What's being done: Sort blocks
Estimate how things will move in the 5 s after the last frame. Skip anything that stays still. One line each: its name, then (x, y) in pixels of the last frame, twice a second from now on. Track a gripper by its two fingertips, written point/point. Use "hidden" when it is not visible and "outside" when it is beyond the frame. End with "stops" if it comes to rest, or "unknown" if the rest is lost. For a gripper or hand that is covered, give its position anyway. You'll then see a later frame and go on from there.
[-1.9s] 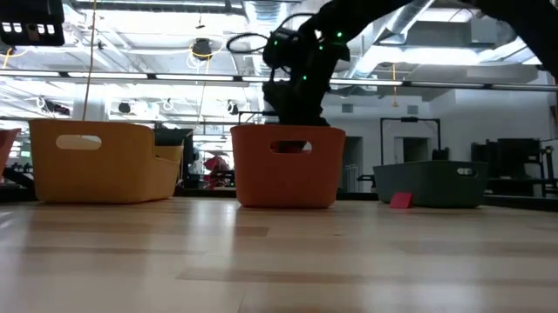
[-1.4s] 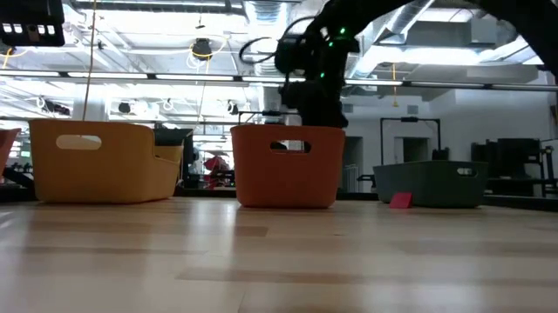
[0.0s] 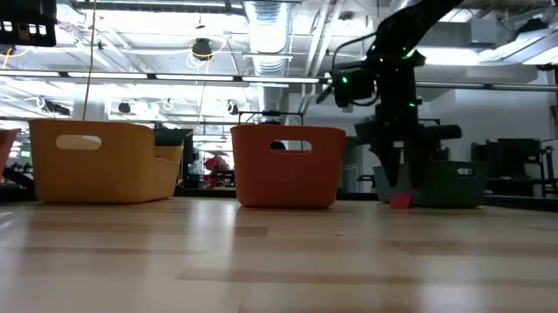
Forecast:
red block: (401, 200) (396, 200) (390, 200) (389, 200) (390, 199) (392, 194) (379, 164) (322, 127) (296, 147) hidden hidden
robot's left gripper: (32, 4)/outside (29, 3)/outside (26, 2)/outside (25, 1)/outside (21, 0)/outside (21, 0)/outside (24, 2)/outside (35, 21)/outside (38, 21)/outside (117, 3)/outside (120, 10)/outside
robot's right gripper: (414, 188)/(392, 185) (418, 199)/(395, 193) (411, 199)/(389, 193) (402, 178)/(381, 173) (403, 203)/(381, 198) (408, 207)/(394, 204) (395, 169)/(391, 169) (327, 130)/(327, 132) (295, 147)/(299, 152) (310, 45)/(317, 60) (371, 46)/(378, 59)

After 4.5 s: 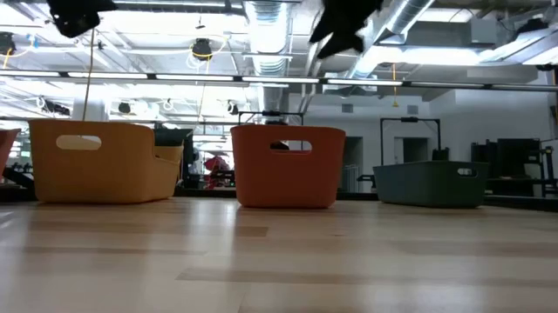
robot's left gripper: (113, 4)/outside (117, 8)/outside (135, 40)/(125, 8) (140, 49)/(134, 19) (142, 51)/(135, 20) (144, 77)/(144, 51) (145, 68)/(142, 40) (144, 59)/(140, 30) (141, 59)/(141, 33) (140, 86)/(145, 67) (139, 96)/(145, 78)
robot's right gripper: (307, 52)/(315, 66) (366, 43)/(373, 57) (403, 47)/(405, 59) (428, 56)/(428, 67) (450, 46)/(449, 57) (440, 58)/(440, 62) (447, 21)/(446, 21) (442, 50)/(442, 50) (429, 80)/(429, 80) (433, 116)/(434, 116) (434, 119)/(434, 119)

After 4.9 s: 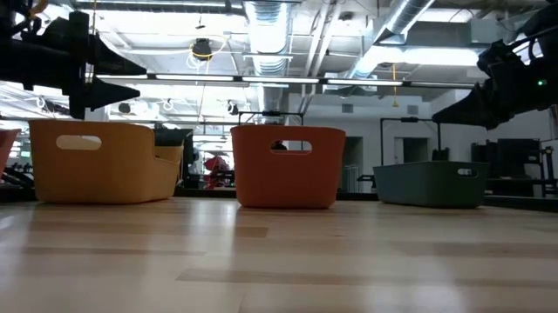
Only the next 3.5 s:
robot's left gripper: (140, 94)/(145, 76) (139, 99)/(145, 86) stops

